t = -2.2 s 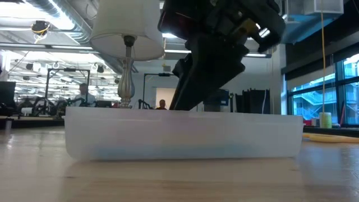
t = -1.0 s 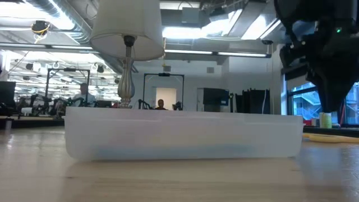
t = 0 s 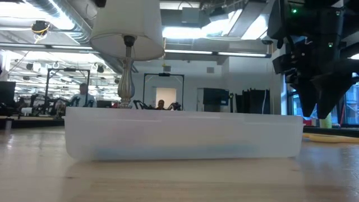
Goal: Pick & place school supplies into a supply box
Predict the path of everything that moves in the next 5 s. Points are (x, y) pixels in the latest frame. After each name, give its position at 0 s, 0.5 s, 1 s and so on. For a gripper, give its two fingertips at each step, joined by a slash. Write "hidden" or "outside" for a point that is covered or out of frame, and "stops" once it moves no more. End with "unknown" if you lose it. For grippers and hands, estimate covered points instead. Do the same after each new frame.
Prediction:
yellow-handled scissors: (331, 138) (331, 138) (331, 138) (330, 138) (322, 136) (286, 97) (238, 36) (173, 45) (185, 99) (187, 133) (188, 140)
translucent supply box with pink lid: (183, 135) (183, 135) (183, 135) (183, 135) (183, 135) (183, 135) (183, 135) (183, 135) (194, 135) (197, 135) (198, 135)
robot's right gripper: (321, 113)/(307, 111) (323, 118)/(310, 117) (330, 137)/(315, 133) (326, 141)/(318, 139) (304, 131)/(300, 130) (278, 107)/(275, 108) (216, 19)/(214, 25) (144, 12)/(144, 19) (151, 72)/(150, 77) (149, 77)/(146, 85) (157, 42)/(154, 54)

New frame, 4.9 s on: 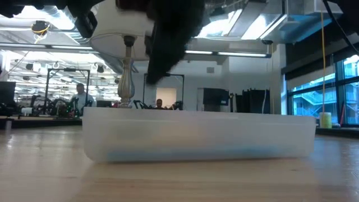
robot's left gripper: outside outside outside (119, 0)/outside (129, 14)/(128, 9) (151, 65)/(151, 65) (154, 98)/(154, 98) (156, 120)/(156, 120) (159, 128)/(159, 128) (158, 128)/(158, 128) (170, 116)/(170, 116)
robot's right gripper: (152, 69)/(150, 78) (206, 3)/(203, 14) (277, 11)/(270, 25) (315, 57)/(314, 58) (336, 62)/(335, 63) (339, 80)/(339, 80) (330, 130)/(329, 130) (319, 122)/(318, 122) (319, 118)/(318, 118) (305, 153)/(305, 153) (304, 153)/(304, 153)

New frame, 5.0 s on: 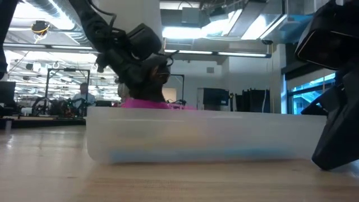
yellow-handled scissors: (192, 141) (191, 143) (184, 144) hidden hidden hidden hidden hidden hidden hidden hidden
translucent supply box with pink lid: (205, 135) (202, 134) (191, 121) (184, 114) (177, 107) (172, 112) (166, 118) (165, 119) (164, 119) (153, 120) (139, 122)
robot's left gripper: (170, 116)/(170, 116) (168, 113)/(168, 113) (167, 100)/(168, 100) (164, 95)/(164, 95) (164, 61)/(164, 61) (161, 42)/(161, 41) (175, 39)/(175, 38) (186, 58)/(186, 58) (198, 84)/(198, 83) (192, 96)/(192, 96) (177, 96)/(177, 96)
robot's right gripper: (304, 153)/(304, 153) (304, 153)/(304, 153) (293, 151)/(293, 151) (285, 150)/(285, 150) (286, 150)/(286, 150) (279, 148)/(279, 148) (274, 147)/(274, 147) (322, 131)/(321, 131) (326, 79)/(326, 79) (326, 74)/(326, 75) (295, 72)/(295, 73)

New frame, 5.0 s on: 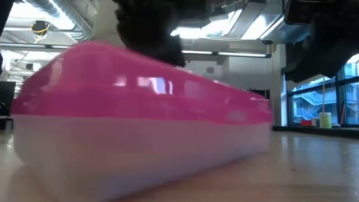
translucent supply box with pink lid: (139, 122) (134, 121) (134, 121) (137, 121) (153, 121) (167, 122) (181, 123) stops
robot's left gripper: (177, 96)/(177, 96) (117, 14)/(117, 13) outside outside (54, 120)/(54, 120) (107, 123)/(107, 123) (94, 58)/(94, 58) outside outside outside outside
robot's right gripper: (295, 72)/(295, 73) (265, 75)/(264, 75) (247, 85)/(247, 85) (236, 108)/(236, 108) (263, 114)/(263, 114) (305, 112)/(305, 112) (288, 63)/(286, 66) outside outside outside outside

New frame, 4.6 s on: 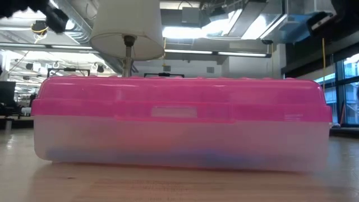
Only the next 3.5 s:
robot's left gripper: outside outside (72, 17)/(72, 17) stops
robot's right gripper: outside outside outside (344, 6)/(336, 11) (344, 6)/(336, 11) (344, 6)/(336, 11) (347, 4)/(339, 10) (347, 4)/(339, 9)

